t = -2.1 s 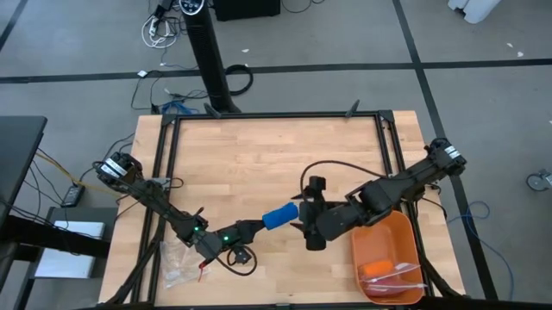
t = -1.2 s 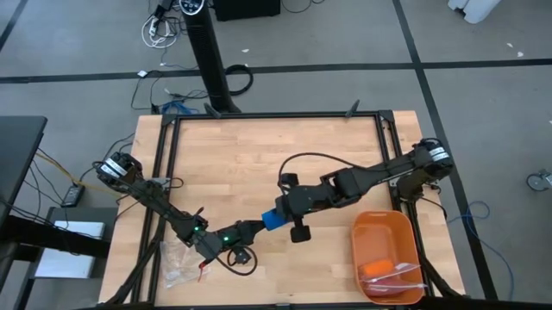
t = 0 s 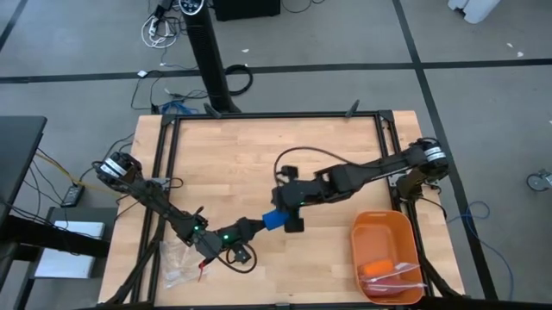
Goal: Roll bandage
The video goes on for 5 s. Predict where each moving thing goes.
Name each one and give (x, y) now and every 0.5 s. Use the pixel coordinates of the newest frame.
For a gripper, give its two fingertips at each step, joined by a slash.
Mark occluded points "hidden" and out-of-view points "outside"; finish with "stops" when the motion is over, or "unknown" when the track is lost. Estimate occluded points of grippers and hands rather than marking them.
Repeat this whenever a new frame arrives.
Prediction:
blue bandage roll: (280, 216) (279, 210) (253, 193) hidden hidden hidden hidden hidden hidden hidden hidden
robot's left gripper: (271, 222)/(270, 222) (269, 214)/(269, 215) (249, 195)/(249, 195) (240, 201)/(239, 201) (240, 202)/(239, 203) (241, 196)/(239, 199) (242, 193)/(240, 196) (241, 191)/(240, 193) (242, 190)/(239, 194) (240, 190)/(240, 190) (246, 184)/(243, 190)
robot's right gripper: (273, 203)/(273, 202) (300, 183)/(300, 182) (298, 191)/(298, 191) (291, 206)/(291, 206) (291, 209)/(291, 209) (291, 209)/(291, 209) (290, 210)/(290, 210) stops

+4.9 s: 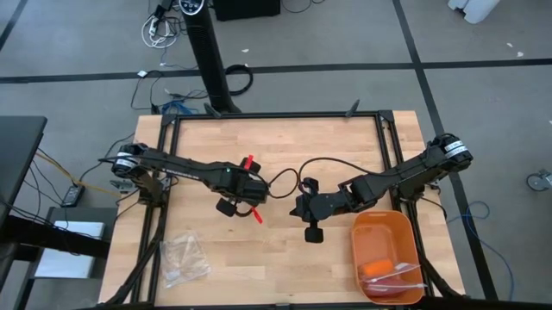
robot's left gripper: (246, 183)/(242, 189) (245, 190)/(244, 192) (245, 190)/(244, 192) (245, 190)/(244, 192) (243, 190)/(242, 192) (244, 189)/(240, 195) (246, 184)/(242, 191) (241, 194)/(241, 194) (227, 203)/(227, 204) (207, 246)/(207, 247) (195, 264)/(195, 272)
robot's right gripper: (291, 214)/(291, 213) (291, 214)/(291, 214) (291, 215)/(291, 215) (291, 217)/(291, 216) (291, 217)/(291, 216) (291, 217)/(291, 216) (291, 217)/(291, 216) (293, 222)/(293, 221) (288, 227)/(288, 227) (287, 226)/(287, 225) (286, 221)/(285, 219)

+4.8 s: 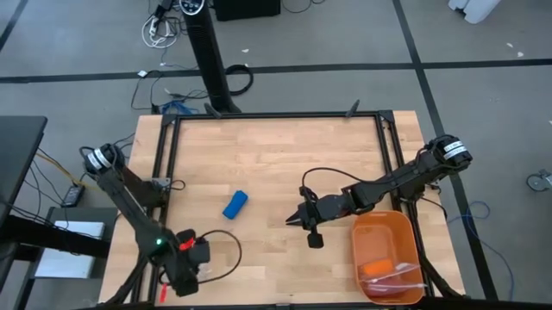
clear plastic zip bag: (184, 259) (184, 259) (184, 259) (184, 259) (188, 257) (204, 257) hidden hidden hidden (235, 248) (252, 225)
robot's left gripper: (199, 265)/(199, 271) (192, 273)/(192, 282) (192, 274)/(193, 283) (191, 274)/(191, 280) (194, 279)/(194, 279) (233, 244)/(233, 244) (203, 261)/(202, 267) (206, 267)/(206, 277) (206, 275)/(206, 276) (233, 245)/(233, 245) (253, 224)/(253, 224)
robot's right gripper: (286, 224)/(286, 222) (286, 221)/(285, 219) (286, 222)/(285, 219) (286, 221)/(285, 219) (287, 222)/(286, 220) (297, 229)/(296, 221) (299, 230)/(297, 222) (298, 230)/(297, 222) (298, 230)/(297, 222) (295, 229)/(294, 220) (280, 224)/(279, 215)

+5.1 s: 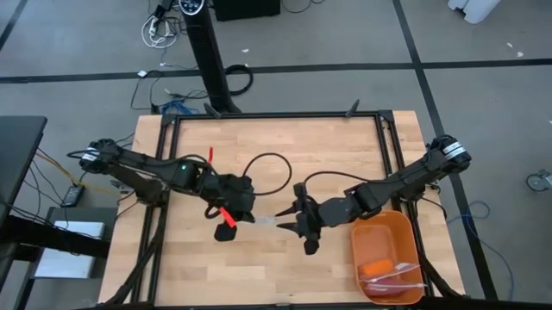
clear plastic zip bag: (255, 220) (260, 218) (273, 217) (268, 209) (272, 212) (272, 209) (272, 208) (273, 210) (275, 213) (277, 212) (279, 199)
robot's left gripper: (254, 221)/(254, 221) (257, 218)/(257, 218) (263, 206)/(263, 207) (261, 195)/(259, 203) (252, 193)/(250, 201) (241, 188)/(240, 196) (245, 193)/(244, 202) (252, 199)/(250, 209) (252, 203)/(250, 213) (251, 207)/(251, 207) (261, 200)/(261, 200)
robot's right gripper: (277, 224)/(276, 215) (275, 216)/(273, 208) (276, 213)/(276, 212) (285, 207)/(285, 207) (283, 209)/(283, 209) (291, 209)/(291, 209) (292, 208)/(292, 208) (292, 209)/(292, 209) (293, 212)/(293, 212) (295, 213)/(295, 213) (290, 204)/(290, 204)

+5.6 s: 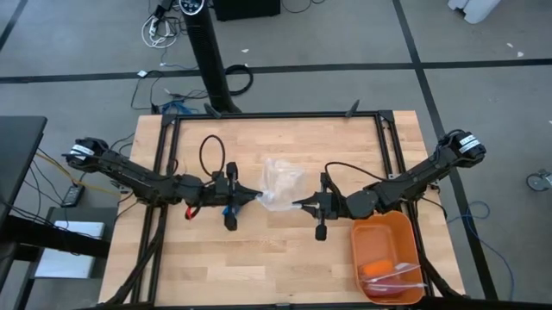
clear plastic zip bag: (282, 184) (281, 192) (281, 199) (280, 206) (282, 210) (280, 208) (279, 209) (279, 207) (279, 203) (280, 202) (278, 199)
robot's left gripper: (262, 193)/(262, 193) (260, 187)/(260, 187) (259, 192)/(259, 192) (259, 192)/(259, 198) (252, 189)/(253, 201) (253, 191)/(253, 202) (255, 191)/(255, 197) (256, 194)/(256, 195) (267, 194)/(267, 194) (278, 195)/(278, 195) (269, 187)/(269, 187)
robot's right gripper: (292, 204)/(292, 203) (295, 209)/(296, 200) (298, 202)/(298, 198) (301, 199)/(301, 199) (301, 203)/(301, 203) (297, 199)/(297, 199) (296, 197)/(296, 197) (294, 195)/(294, 195) (291, 192)/(291, 192) (290, 192)/(290, 192) (283, 197)/(283, 197)

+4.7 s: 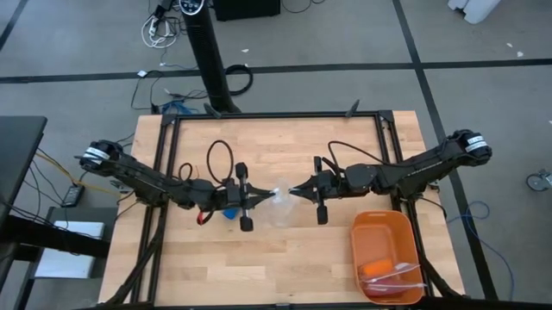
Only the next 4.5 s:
robot's right gripper: (289, 192)/(289, 192) (288, 198)/(288, 193) (304, 195)/(304, 187) (296, 194)/(296, 193) (285, 194)/(285, 193) (282, 197)/(282, 189) (278, 201)/(278, 200) (277, 190)/(277, 189) (278, 202)/(279, 193) (277, 197)/(277, 197)

